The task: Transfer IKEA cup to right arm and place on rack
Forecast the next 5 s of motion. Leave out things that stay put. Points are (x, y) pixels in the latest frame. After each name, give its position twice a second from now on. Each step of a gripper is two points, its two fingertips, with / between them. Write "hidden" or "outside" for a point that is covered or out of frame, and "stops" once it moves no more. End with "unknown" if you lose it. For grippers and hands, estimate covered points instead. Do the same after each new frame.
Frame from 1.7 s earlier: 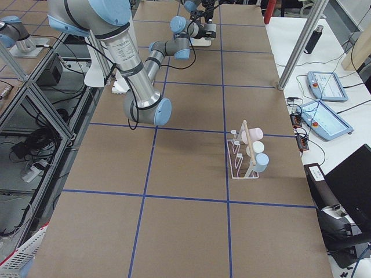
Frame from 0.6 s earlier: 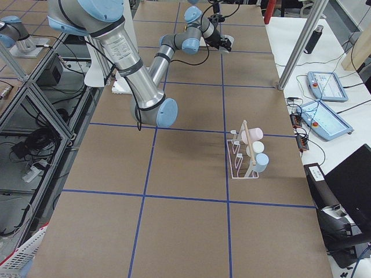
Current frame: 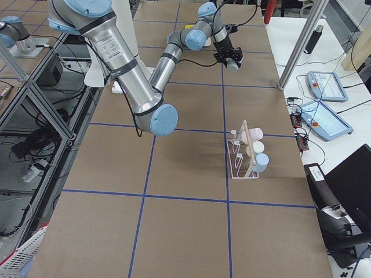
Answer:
grey cup: (232, 65) (236, 90) (239, 116) (241, 137) (241, 146) (241, 151) (240, 155) (240, 156) stops
robot's right gripper: (228, 66)/(238, 65) (234, 93)/(247, 90) (235, 122)/(249, 118) (234, 145)/(249, 141) (236, 156)/(251, 152) (236, 160)/(250, 156) (234, 162)/(249, 158) (234, 164)/(249, 159) (234, 161)/(252, 156) (235, 159)/(253, 153) (239, 152)/(257, 145)

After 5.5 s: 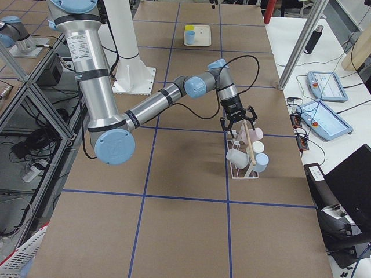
yellow cup: (190, 31) (190, 31) (190, 31) (190, 31) (190, 31) (190, 31) (192, 28) (194, 25) (197, 22) (203, 16) (209, 10)
robot's left gripper: (216, 4)/(214, 8) (216, 4)/(213, 7) (207, 9)/(205, 13) (197, 18)/(195, 22) (194, 21)/(191, 26) (192, 25)/(191, 26) (192, 25)/(192, 25) (192, 25)/(192, 25) (197, 16)/(197, 17) (205, 8)/(205, 8) (210, 4)/(210, 4)
robot's right gripper: (234, 137)/(253, 130) (222, 114)/(240, 113) (214, 88)/(229, 93) (209, 75)/(222, 83) (208, 75)/(220, 83) (208, 75)/(220, 83) (208, 75)/(221, 83) (208, 75)/(221, 83) (211, 75)/(223, 82) (212, 72)/(225, 78) (212, 60)/(225, 64)

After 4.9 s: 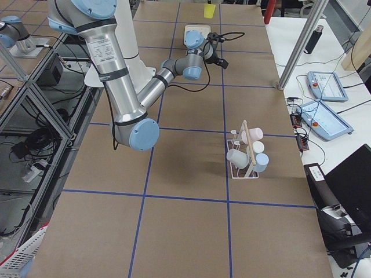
yellow cup: (209, 10) (210, 8) (210, 6) (207, 9) (204, 12) (203, 13) (203, 14) (203, 15) stops
robot's left gripper: (209, 5)/(209, 5) (212, 0)/(212, 0) (209, 2)/(209, 2) (206, 5)/(206, 5) (204, 9)/(204, 9) (204, 10)/(204, 10) stops
robot's right gripper: (212, 63)/(225, 67) (207, 43)/(219, 47) (201, 37)/(212, 40) (198, 34)/(209, 36) (197, 30)/(208, 32) (196, 28)/(208, 29) (196, 26)/(208, 27) (195, 25)/(207, 26) (195, 23)/(207, 24) (197, 23)/(207, 23) (199, 22)/(207, 23)

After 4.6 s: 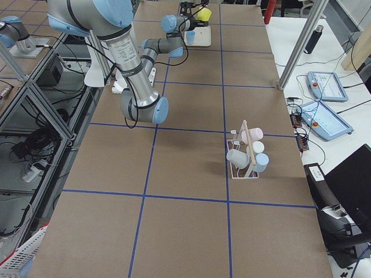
yellow cup: (203, 16) (205, 18) (207, 20) (212, 25) (220, 40) (228, 56) (229, 75) (231, 95) (235, 114) (237, 125) (239, 136)
robot's left gripper: (204, 13)/(204, 13) (205, 13)/(206, 12) (208, 9)/(211, 4) (216, 6)/(217, 3) (218, 6)/(217, 9) (217, 6)/(214, 11) stops
robot's right gripper: (197, 23)/(207, 23) (199, 23)/(207, 23) (201, 26)/(209, 27) (207, 34)/(216, 33) (217, 47)/(227, 45) (221, 62)/(232, 57) (224, 80)/(236, 75) (225, 103)/(238, 98) (231, 118)/(244, 114) (234, 134)/(247, 130) (234, 140)/(247, 136)

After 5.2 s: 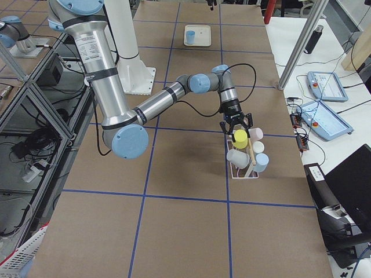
yellow cup: (240, 139) (240, 140) (241, 142) (239, 143) (238, 143) stops
robot's left gripper: (215, 5)/(212, 10) (215, 5)/(212, 10) (215, 6)/(212, 10) (215, 6)/(212, 10) (215, 6)/(212, 10) (215, 6)/(212, 10) (215, 5)/(212, 10) (213, 5)/(211, 9) (208, 10)/(206, 14) (198, 24)/(197, 28) (193, 27)/(192, 31)
robot's right gripper: (235, 142)/(248, 138) (237, 145)/(250, 141) (236, 146)/(248, 142) (234, 146)/(247, 142) (233, 147)/(246, 143) (231, 146)/(248, 140) (232, 137)/(249, 130) (224, 120)/(241, 114) (217, 98)/(234, 96) (211, 78)/(225, 82) (208, 74)/(221, 80)

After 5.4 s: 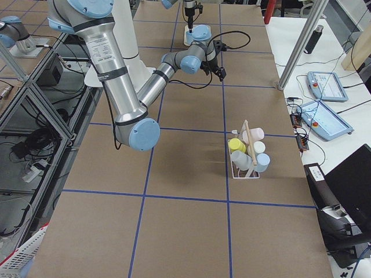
light blue cup: (190, 37) (190, 37) (193, 33) (196, 29) (200, 26) (204, 23) (207, 19) (205, 24) (203, 28) stops
robot's left gripper: (191, 28)/(191, 32) (190, 31)/(190, 33) (191, 32)/(191, 32) (196, 24)/(196, 24) (201, 18)/(201, 18) (207, 15)/(207, 15) (206, 16)/(207, 16) (203, 23)/(203, 23) (201, 26)/(201, 26) stops
robot's right gripper: (208, 75)/(221, 80) (208, 75)/(221, 80) (208, 75)/(221, 80) (208, 75)/(221, 80) (209, 72)/(222, 77) (205, 65)/(218, 68) (200, 53)/(212, 56) (195, 47)/(207, 50) (195, 44)/(207, 46) (195, 42)/(207, 45) (195, 41)/(207, 43)

